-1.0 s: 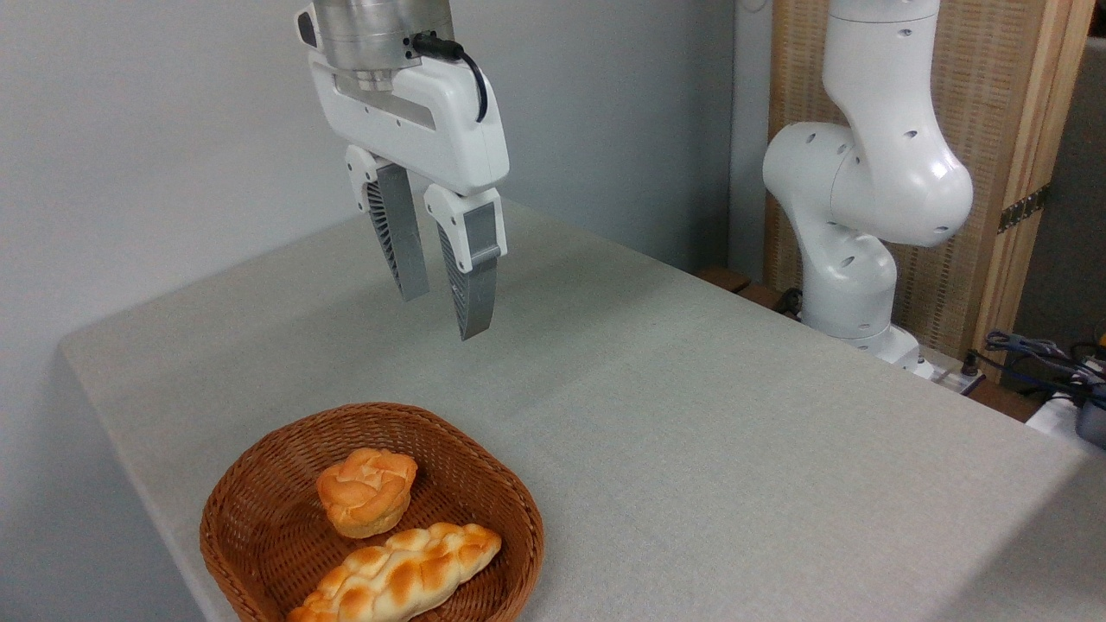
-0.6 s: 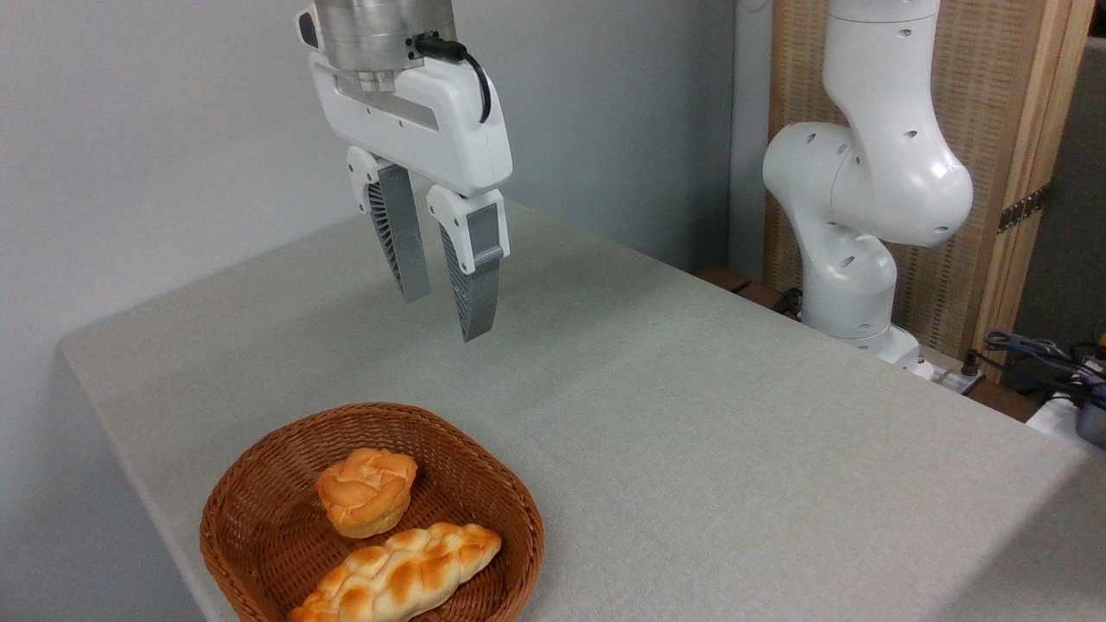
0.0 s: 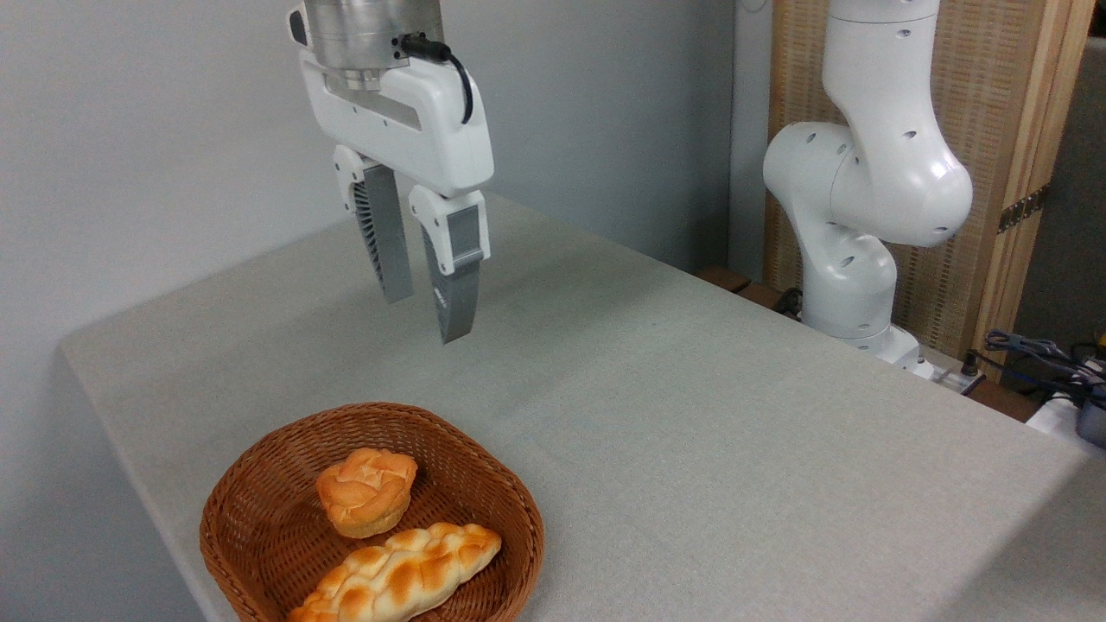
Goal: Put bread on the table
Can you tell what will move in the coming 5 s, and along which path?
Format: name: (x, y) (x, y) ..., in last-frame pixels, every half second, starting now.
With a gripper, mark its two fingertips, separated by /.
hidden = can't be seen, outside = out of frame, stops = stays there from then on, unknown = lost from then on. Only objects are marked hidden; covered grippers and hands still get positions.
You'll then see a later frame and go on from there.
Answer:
round bread roll: (366, 492) (366, 492) (366, 492) (367, 493) (367, 491) (366, 487) (351, 473) (351, 441) (407, 415) (462, 389) (496, 374)
robot gripper: (399, 297)/(456, 337) (316, 358)/(359, 404) (306, 422)/(340, 473) (329, 451)/(356, 505) (350, 470)/(370, 521) (359, 478)/(371, 519) (348, 472)/(354, 497) (349, 439)/(353, 463) (402, 409)/(405, 432) (454, 379)/(458, 402) (464, 347)/(476, 373)

